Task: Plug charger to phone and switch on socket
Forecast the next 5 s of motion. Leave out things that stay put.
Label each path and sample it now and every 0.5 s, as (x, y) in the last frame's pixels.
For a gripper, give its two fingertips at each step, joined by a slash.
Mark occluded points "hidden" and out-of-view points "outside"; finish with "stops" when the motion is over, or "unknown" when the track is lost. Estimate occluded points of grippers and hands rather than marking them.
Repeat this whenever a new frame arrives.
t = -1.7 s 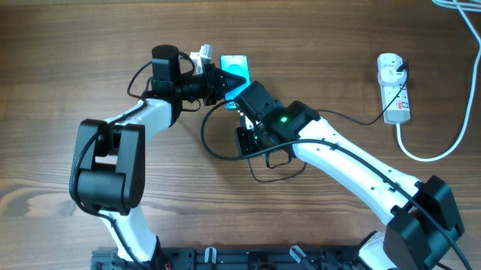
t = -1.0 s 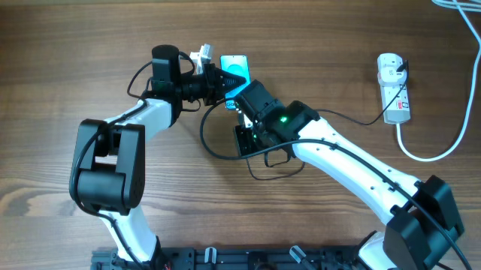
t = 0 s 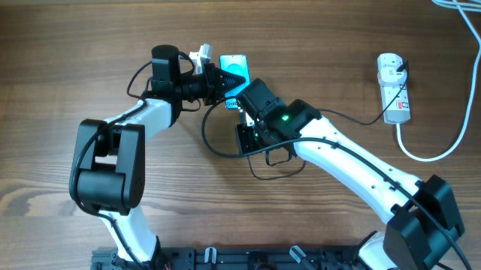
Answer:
blue-screen Galaxy smartphone: (234, 81) (235, 81) (236, 82) (236, 82) (236, 82) (236, 82) (238, 83) (239, 85) (236, 84) (216, 76) (200, 73)
black charger cable: (304, 164) (304, 164) (304, 164) (304, 164) (304, 164) (305, 164) (306, 164) (303, 163) (298, 164) (294, 166) (298, 162)
robot's left gripper: (244, 80)/(244, 80) (244, 80)/(244, 80) (245, 81)/(245, 80) (245, 81)/(245, 80) (245, 81)/(245, 80) (245, 81)/(245, 80) (247, 82)/(248, 82) (248, 86)/(248, 85) (247, 85)/(247, 84) (219, 74)/(219, 74) (206, 71)/(206, 71)
robot's right gripper: (245, 143)/(245, 143) (245, 143)/(245, 143) (245, 143)/(245, 143) (245, 143)/(246, 143) (245, 143)/(245, 143) (247, 142)/(247, 142) (247, 143)/(248, 143) (250, 141)/(250, 141) (245, 139)/(253, 138) (211, 151)/(240, 140) (208, 148)/(232, 138)

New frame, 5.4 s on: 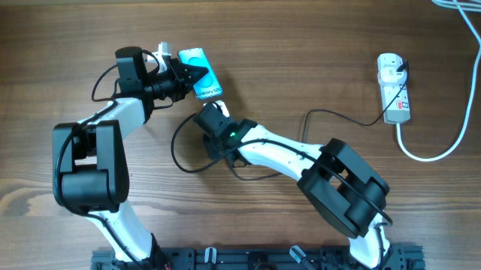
blue-screen Galaxy smartphone: (200, 73) (200, 73) (201, 73) (201, 62) (207, 62) (204, 61) (199, 60) (189, 57) (175, 55) (166, 54) (158, 53)
black charger cable: (298, 162) (298, 162) (298, 149) (300, 149) (298, 149) (293, 147) (290, 146) (292, 142) (293, 139) (294, 136) (296, 132)
robot's left gripper: (206, 71)/(206, 71) (206, 71)/(206, 71) (207, 71)/(207, 71) (209, 59)/(209, 59) (215, 60)/(215, 60) (219, 62)/(219, 62) (206, 56)/(206, 56) (193, 54)/(193, 53) (181, 52)/(180, 52) (164, 51)/(164, 51) (165, 53)/(165, 52)
robot's right gripper: (213, 142)/(227, 136) (221, 137)/(221, 137) (223, 106)/(224, 106) (225, 111)/(225, 111) (223, 113)/(224, 113) (223, 112)/(225, 111) (198, 125)/(229, 110) (199, 125)/(222, 113) (209, 130)/(227, 121) (213, 124)/(213, 124) (223, 82)/(223, 82)

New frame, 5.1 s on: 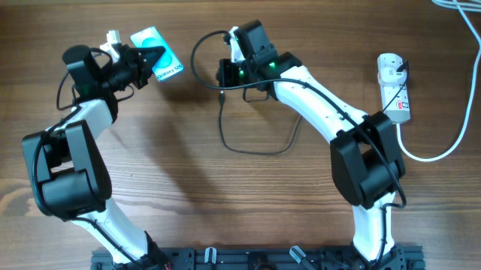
blue-screen Galaxy smartphone: (156, 53) (148, 52) (182, 69) (164, 68) (145, 69) (132, 70) (133, 70) (140, 70) (170, 67) (197, 55) (207, 50)
black charger cable: (296, 131) (296, 131) (296, 131) (296, 132) (295, 132) (295, 132) (296, 131) (298, 128) (304, 126) (309, 145) (305, 149)
robot's left gripper: (164, 50)/(164, 50) (156, 50)/(156, 50) (189, 67)/(190, 67) (183, 66)/(184, 66) (141, 67)/(141, 67) (140, 67)/(140, 67) (140, 67)/(140, 67) (143, 67)/(143, 67) (181, 66)/(181, 65) (200, 52)/(200, 52) (217, 51)/(217, 50)
robot's right gripper: (217, 75)/(217, 75) (221, 95)/(234, 93) (235, 91)/(264, 88) (215, 97)/(242, 87) (213, 111)/(235, 104) (212, 105)/(231, 101) (221, 101)/(222, 101) (225, 86)/(225, 86) (231, 78)/(231, 78) (233, 112)/(233, 112) (237, 116)/(237, 116)

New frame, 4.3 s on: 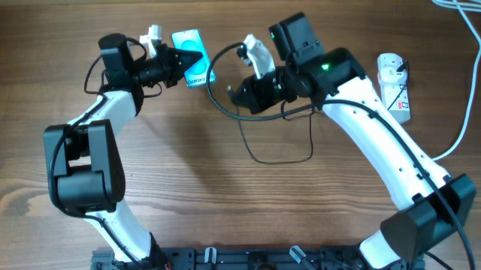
blue-screen Galaxy smartphone: (193, 58) (203, 52) (213, 49) (221, 54) (224, 56) (228, 57) stops
black charger cable: (311, 143) (307, 148) (303, 151) (303, 151) (302, 150) (301, 148) (301, 148) stops
robot's left gripper: (200, 56)/(200, 56) (207, 53)/(207, 53) (219, 45)/(219, 45) (231, 55)/(231, 55) (233, 55)/(233, 55) (236, 57)/(236, 57) stops
robot's right gripper: (235, 99)/(235, 99) (241, 117)/(241, 117) (235, 115)/(236, 115) (235, 112)/(235, 112) (234, 110)/(234, 110) (233, 108)/(233, 108) (233, 105)/(233, 105) (233, 104)/(233, 104) (232, 102)/(232, 102) stops

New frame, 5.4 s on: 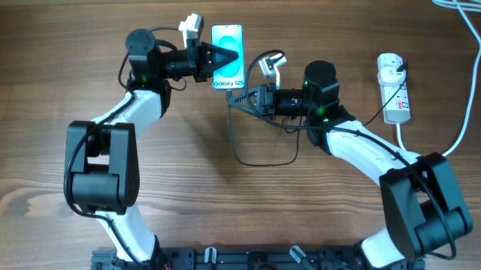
blue-screen Galaxy smartphone: (228, 57) (220, 60) (229, 75) (227, 91) (224, 99) (220, 103) (220, 104) (221, 106) stops
black charger cable: (298, 146) (294, 147) (302, 152) (303, 161) (304, 165) stops
robot's left gripper: (237, 57)/(237, 57) (225, 58)/(225, 58) (238, 78)/(238, 78) (234, 89)/(234, 89) (229, 99)/(229, 98) (224, 103)/(225, 103) (222, 107)/(230, 102) (217, 108)/(237, 95) (202, 115)/(224, 100) (185, 124)/(208, 105) (171, 130)/(195, 110)
robot's right gripper: (231, 100)/(231, 101) (236, 100)/(242, 101) (256, 113)/(274, 112) (263, 115)/(286, 111) (264, 115)/(287, 110) (264, 115)/(287, 110) (264, 116)/(287, 113) (264, 118)/(288, 114) (264, 118)/(288, 114) (301, 111)/(308, 112) (411, 94)/(411, 94)

